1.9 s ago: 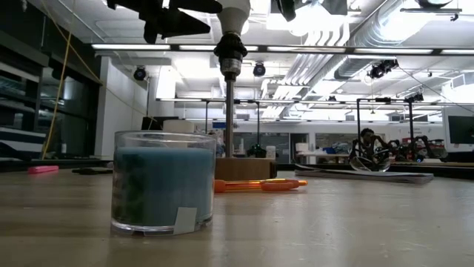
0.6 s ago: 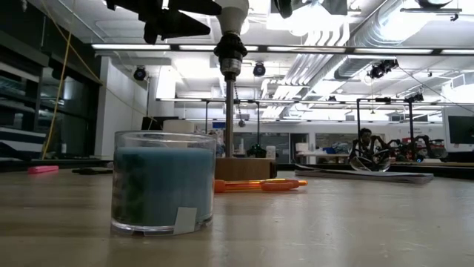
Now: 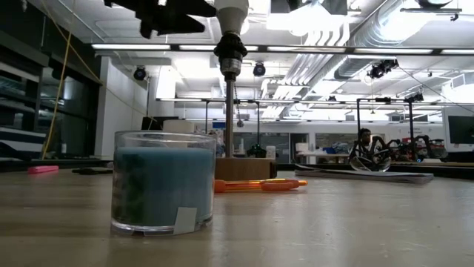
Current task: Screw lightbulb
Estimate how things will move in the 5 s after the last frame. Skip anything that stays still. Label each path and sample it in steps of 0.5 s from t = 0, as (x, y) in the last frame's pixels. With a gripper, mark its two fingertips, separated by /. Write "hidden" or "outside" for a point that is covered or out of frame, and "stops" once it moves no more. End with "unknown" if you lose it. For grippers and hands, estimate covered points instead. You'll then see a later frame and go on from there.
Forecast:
robot's left gripper: (205, 26)/(215, 13) (171, 30)/(171, 28) outside outside outside outside (227, 1)/(227, 1) (227, 2)/(227, 2) (225, 5)/(225, 5) (224, 6)/(224, 6) (219, 10)/(219, 10)
robot's right gripper: outside (269, 24)/(270, 25) (251, 39)/(251, 39) (248, 34)/(248, 34) (244, 23)/(244, 23) (239, 24)/(239, 24) (238, 19)/(238, 19) (238, 18)/(238, 18) (242, 17)/(242, 17) (244, 14)/(244, 14) (245, 2)/(245, 2)

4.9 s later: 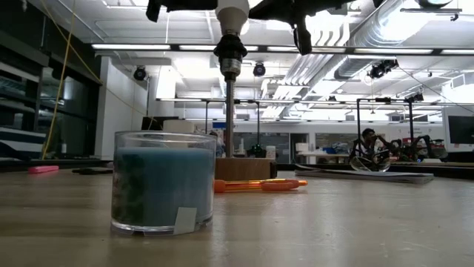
robot's left gripper: (219, 9)/(219, 9) (221, 8)/(221, 8) (217, 18)/(217, 18) (205, 28)/(205, 28) (214, 51)/(214, 51) stops
robot's right gripper: (246, 12)/(246, 12) (246, 3)/(246, 3) outside (261, 9)/(261, 9) (260, 14)/(260, 14) (258, 8)/(258, 8) (251, 10)/(251, 10) outside (242, 27)/(242, 27) (241, 26)/(241, 26) (238, 19)/(238, 19)

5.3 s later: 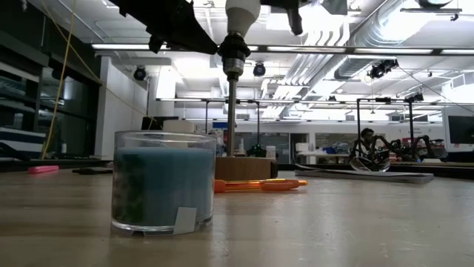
white light bulb: (241, 13) (240, 13) (240, 13) (238, 12) (231, 12) (233, 12) (234, 13) (231, 13) stops
robot's left gripper: (216, 51)/(216, 51) (216, 53)/(216, 53) (216, 53)/(216, 53) (217, 54)/(217, 54) (217, 54)/(217, 54) (217, 54)/(217, 54) (217, 53)/(217, 53) (217, 45)/(217, 45) (213, 38)/(213, 38) (208, 17)/(208, 17) (211, 9)/(211, 7)
robot's right gripper: (248, 3)/(248, 3) outside outside outside outside (238, 0)/(238, 0) (240, 5)/(240, 5) (233, 10)/(233, 10) (229, 11)/(229, 11) (233, 17)/(233, 17) (233, 17)/(233, 17)

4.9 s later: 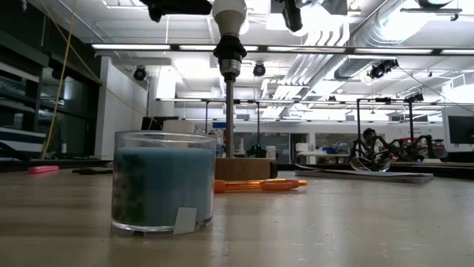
robot's left gripper: (210, 9)/(211, 9) (209, 12)/(213, 5) (212, 13)/(214, 8) (214, 15)/(214, 15) (217, 19)/(217, 19) (214, 15)/(214, 15) outside (223, 6)/(223, 6) (224, 10)/(224, 10) (223, 10)/(223, 10) (209, 5)/(209, 5)
robot's right gripper: (233, 17)/(233, 17) (233, 16)/(233, 16) (233, 16)/(233, 16) (233, 16)/(233, 16) (232, 10)/(232, 10) (231, 6)/(231, 6) (230, 8)/(230, 8) (231, 9)/(231, 9) (232, 7)/(232, 7) (235, 20)/(235, 20) outside

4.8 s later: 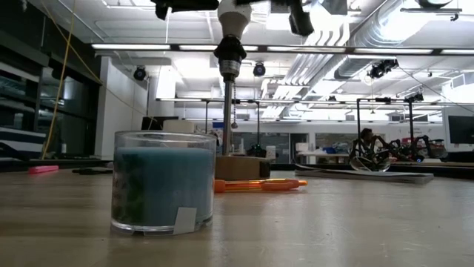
robot's left gripper: (217, 4)/(217, 4) outside outside outside outside (233, 2)/(233, 2) (222, 9)/(222, 9) (189, 29)/(189, 29) outside outside (208, 9)/(208, 9)
robot's right gripper: (234, 9)/(234, 9) outside (239, 26)/(239, 26) (228, 30)/(228, 30) (225, 27)/(225, 27) (224, 24)/(224, 24) (237, 23)/(237, 23) (250, 16)/(250, 16) (242, 38)/(242, 38) (223, 38)/(223, 38) (242, 30)/(242, 30)

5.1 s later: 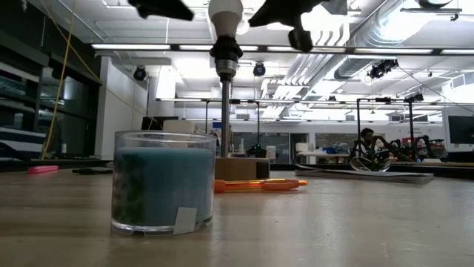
robot's left gripper: (195, 16)/(195, 16) outside outside (199, 16)/(199, 16) (191, 1)/(191, 1) outside (226, 9)/(226, 9) (185, 16)/(185, 16) outside (235, 9)/(235, 9) (172, 17)/(172, 17)
robot's right gripper: (249, 27)/(249, 27) (247, 38)/(247, 38) (224, 40)/(224, 40) (245, 32)/(245, 32) (254, 30)/(254, 30) (219, 42)/(219, 42) (238, 25)/(238, 25) (267, 19)/(267, 19) (221, 39)/(221, 39) (223, 26)/(223, 26) (280, 22)/(280, 22)

